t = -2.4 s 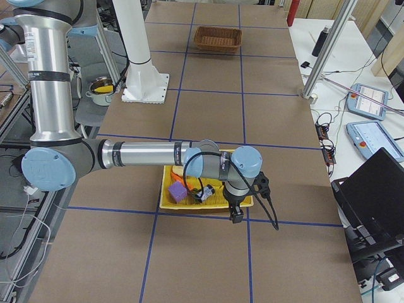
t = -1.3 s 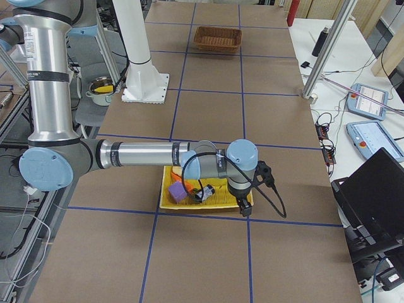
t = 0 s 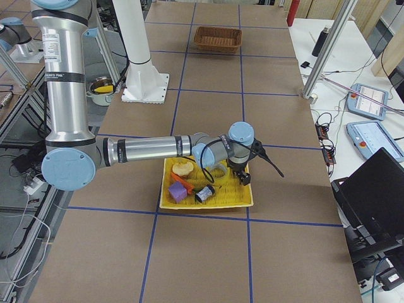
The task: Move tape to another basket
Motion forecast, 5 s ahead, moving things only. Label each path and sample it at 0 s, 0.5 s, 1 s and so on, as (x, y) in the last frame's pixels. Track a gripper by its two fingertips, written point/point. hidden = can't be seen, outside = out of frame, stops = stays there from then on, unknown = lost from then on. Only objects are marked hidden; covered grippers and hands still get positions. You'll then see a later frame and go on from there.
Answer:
yellow tape roll: (218, 172) (219, 173) (219, 174) (221, 173) (225, 165) (238, 139) (250, 105) (249, 82) (249, 59) (249, 52) (249, 48)
right gripper: (246, 184)/(244, 181) (242, 183)/(240, 180) (238, 183)/(235, 178) (235, 180)/(232, 176) (239, 172)/(236, 169) (250, 145)/(247, 143) (258, 110)/(256, 108) (254, 89)/(253, 86) (250, 68)/(249, 64) (249, 61)/(248, 58) (249, 57)/(248, 54)

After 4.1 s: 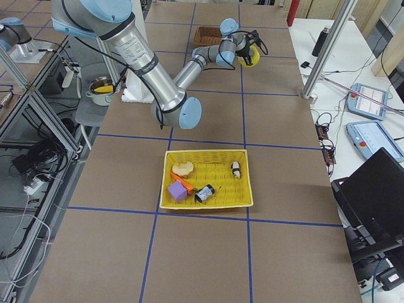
yellow tape roll: (249, 56) (249, 52) (249, 48) (248, 44) (246, 42) (239, 45) (236, 44) stops
right gripper: (250, 65)/(249, 62) (249, 61)/(248, 58) (249, 57)/(248, 53) (247, 54)/(246, 50) (244, 51)/(243, 48) (238, 54)/(237, 51) (235, 55)/(234, 51) (232, 55)/(232, 51) stops
left gripper: outside outside (244, 21)/(251, 21) (240, 24)/(248, 24) (235, 29)/(243, 29) (233, 34)/(241, 34) (232, 35)/(240, 35) (232, 36)/(239, 36) (232, 36)/(238, 36) stops

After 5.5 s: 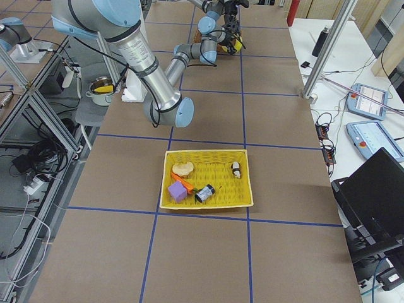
yellow tape roll: (233, 43) (232, 44) (230, 39) (227, 33) (225, 27) (226, 20) (225, 23) (224, 25) (225, 33) (227, 43) (227, 43)
right gripper: (230, 54)/(234, 50) (232, 63)/(235, 60) (245, 80)/(248, 77) (261, 98)/(263, 95) (277, 116)/(278, 113) (283, 139)/(285, 135) (278, 166)/(281, 164) (274, 194)/(277, 192) (272, 203)/(275, 202) (270, 205)/(273, 204) (269, 207)/(272, 206)
left gripper: (231, 37)/(234, 37) (230, 37)/(234, 37) (228, 32)/(231, 32) (225, 26)/(228, 25) (222, 20)/(225, 19) (223, 14)/(225, 12) (222, 16)/(225, 14) (221, 18)/(224, 16) (220, 20)/(223, 17) (219, 21)/(222, 16) (222, 17)/(224, 15)

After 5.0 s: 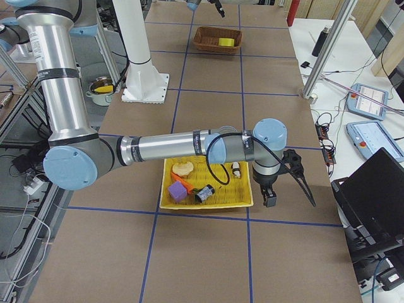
right gripper: (269, 207)/(272, 206) (262, 216)/(265, 215) (256, 225)/(259, 224) (251, 229)/(254, 229) (249, 229)/(252, 229) stops

